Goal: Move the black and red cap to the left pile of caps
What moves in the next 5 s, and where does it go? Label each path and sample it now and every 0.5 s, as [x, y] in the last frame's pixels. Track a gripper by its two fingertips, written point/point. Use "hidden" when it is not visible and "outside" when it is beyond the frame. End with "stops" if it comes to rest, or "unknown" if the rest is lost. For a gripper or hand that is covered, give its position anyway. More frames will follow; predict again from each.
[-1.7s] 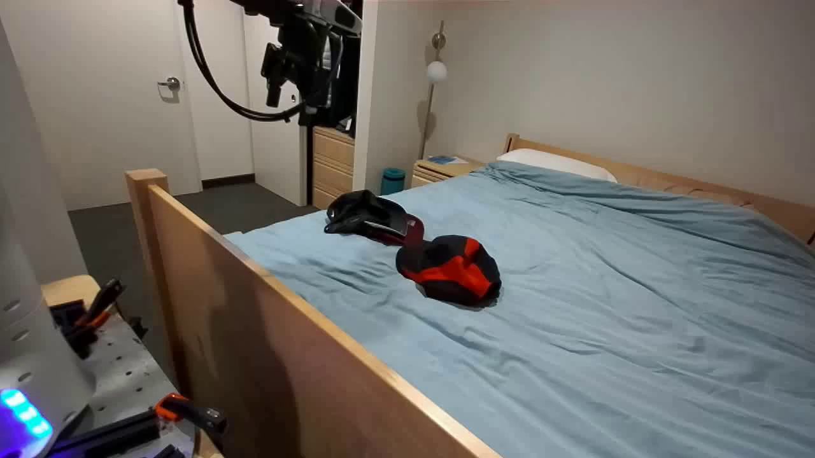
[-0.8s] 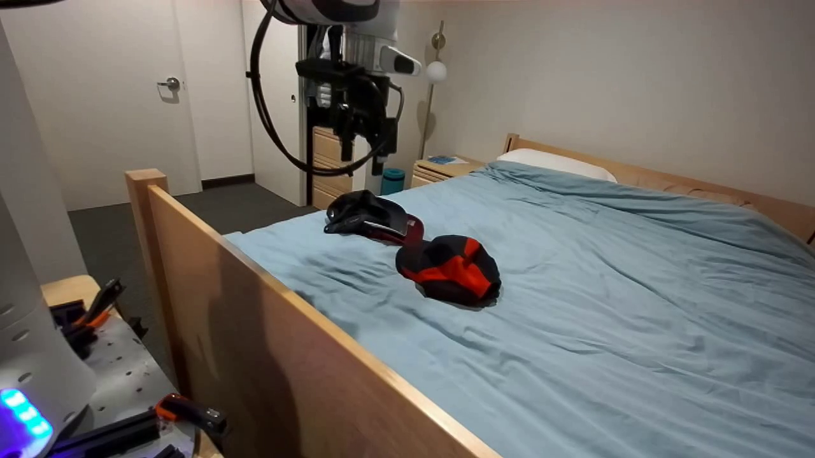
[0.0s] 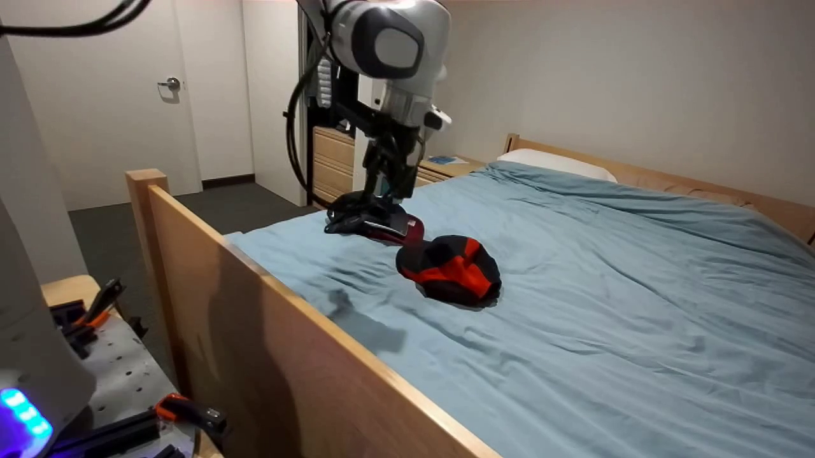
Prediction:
black and red cap: [455, 270] [455, 270] [455, 270] [455, 270] [455, 270] [455, 271] [455, 272] [457, 270] [480, 250] [484, 231] [454, 222]
gripper: [390, 212]/[370, 193] [427, 249]/[411, 226] [431, 251]/[415, 228] [459, 258]/[437, 240] [465, 253]/[441, 236] [466, 264]/[440, 246] [461, 265]/[443, 252] [453, 257]/[449, 254] [477, 224]/[476, 223] [477, 200]/[476, 199] [428, 202]/[427, 202]

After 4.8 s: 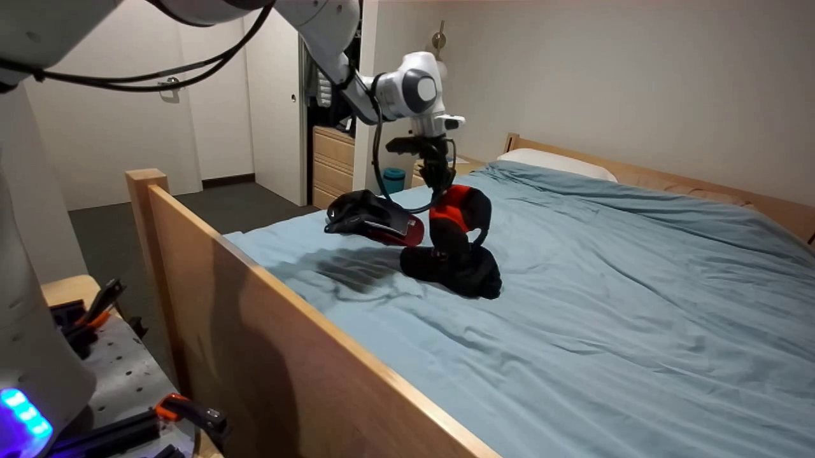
black and red cap: [458, 223] [448, 222] [437, 221] [424, 220] [390, 211] [378, 206] [376, 204] stops
gripper: [442, 203]/[442, 203] [440, 212]/[439, 212] [457, 235]/[456, 235] [414, 201]/[413, 201] [379, 201]/[378, 201] [364, 198]/[357, 197] [373, 163]/[353, 159] [429, 167]/[405, 162] [420, 207]/[394, 194] [401, 210]/[379, 194] [382, 216]/[362, 198]

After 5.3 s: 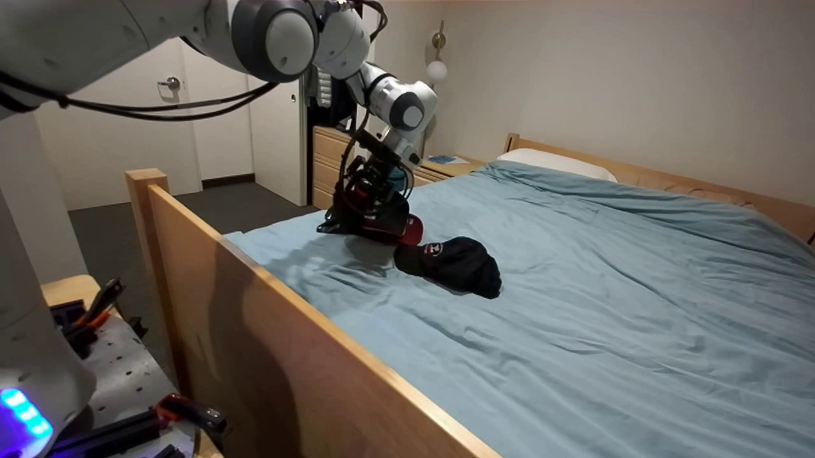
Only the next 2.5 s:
gripper: [369, 210]/[349, 192] [343, 200]/[321, 183] [339, 201]/[317, 185] [371, 180]/[349, 166] [396, 162]/[373, 150] [453, 166]/[428, 157]

